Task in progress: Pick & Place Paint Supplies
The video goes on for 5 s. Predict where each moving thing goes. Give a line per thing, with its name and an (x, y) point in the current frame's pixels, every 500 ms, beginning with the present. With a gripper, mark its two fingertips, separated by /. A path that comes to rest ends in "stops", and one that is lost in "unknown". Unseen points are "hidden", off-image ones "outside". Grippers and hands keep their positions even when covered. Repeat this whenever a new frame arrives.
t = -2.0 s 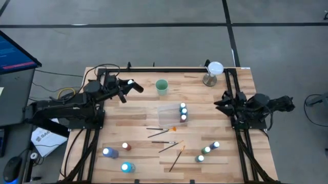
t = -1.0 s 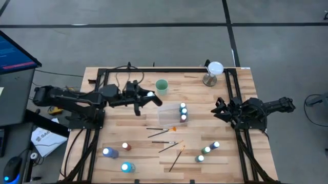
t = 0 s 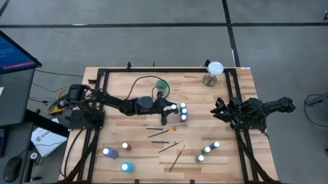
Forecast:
robot's left gripper: (176, 104)/(177, 108) (178, 105)/(179, 109) (178, 105)/(179, 109) (178, 105)/(179, 109) (179, 106)/(180, 110) (179, 106)/(179, 110) (178, 105)/(179, 109) (178, 102)/(180, 108) (159, 114)/(157, 125) (135, 137)/(128, 147) (131, 140)/(124, 149)

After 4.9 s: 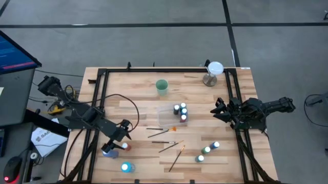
small red paint bottle: (127, 147) (127, 147) (127, 147) (127, 147) (127, 147) (127, 147) (127, 147) (127, 147) (127, 147) (137, 136) (151, 127)
robot's left gripper: (131, 140)/(124, 149) (129, 141)/(123, 150) (131, 144)/(124, 153) (130, 145)/(125, 152) (131, 142)/(126, 149) (128, 141)/(122, 148) (128, 142)/(122, 149) (130, 145)/(124, 151) (130, 146)/(126, 150) (137, 139)/(135, 143) (159, 113)/(159, 118)

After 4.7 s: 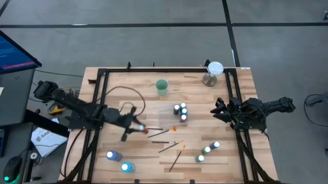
small red paint bottle: (143, 129) (155, 125) (167, 120) (176, 117) (176, 116) stops
robot's left gripper: (145, 126)/(144, 131) (169, 112)/(169, 117) (178, 112)/(178, 117) (179, 113)/(180, 118) (179, 110)/(180, 114) (179, 112)/(179, 116) (179, 112)/(179, 116) (180, 111)/(180, 117) (169, 112)/(168, 121) (123, 146)/(114, 156) (113, 155)/(105, 165)

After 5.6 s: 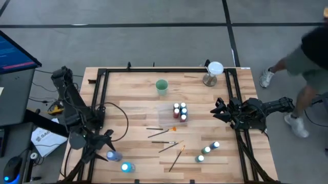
large dark blue paint bottle: (114, 156) (114, 156) (118, 152) (130, 141) (146, 126) (162, 111) (170, 107) stops
robot's left gripper: (115, 151)/(108, 161) (115, 153)/(110, 160) (117, 153)/(114, 157) (128, 131)/(127, 136) (148, 100)/(149, 104) (168, 100)/(169, 104) (172, 102)/(173, 106) (173, 102)/(174, 106) (174, 102)/(174, 107) (175, 101)/(175, 106) (174, 98)/(175, 104)

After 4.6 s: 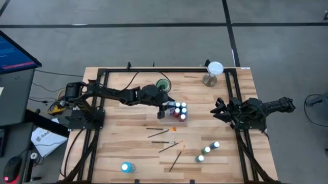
large turquoise paint bottle: (128, 167) (128, 167) (128, 167) (128, 167) (128, 167) (128, 167) (128, 167) (131, 165) (149, 127) (159, 108) (161, 107)
robot's left gripper: (175, 101)/(175, 106) (174, 96)/(174, 103) (145, 124)/(136, 136) (125, 159)/(113, 169) (127, 161)/(117, 171) (132, 165)/(121, 174) (132, 166)/(124, 173) (131, 167)/(127, 170) (148, 121)/(148, 126) (159, 98)/(160, 102) (163, 102)/(164, 106)

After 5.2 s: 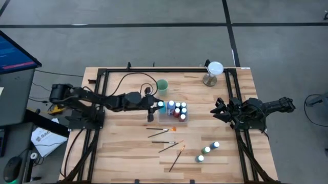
robot's left gripper: (164, 101)/(164, 105) (164, 101)/(165, 105) (165, 98)/(166, 106) (153, 88)/(154, 98) (130, 89)/(130, 92) (123, 98)/(123, 98) (118, 102)/(118, 102) (117, 104)/(117, 104) (124, 110)/(124, 110) (127, 114)/(127, 114) (128, 113)/(128, 113)
robot's right gripper: (213, 115)/(211, 112) (213, 115)/(211, 112) (213, 115)/(211, 112) (213, 115)/(211, 112) (221, 108)/(217, 106) (219, 97)/(216, 95) (205, 113)/(206, 111) (217, 132)/(218, 128) (221, 148)/(222, 139) (217, 148)/(218, 138) (216, 149)/(217, 139)

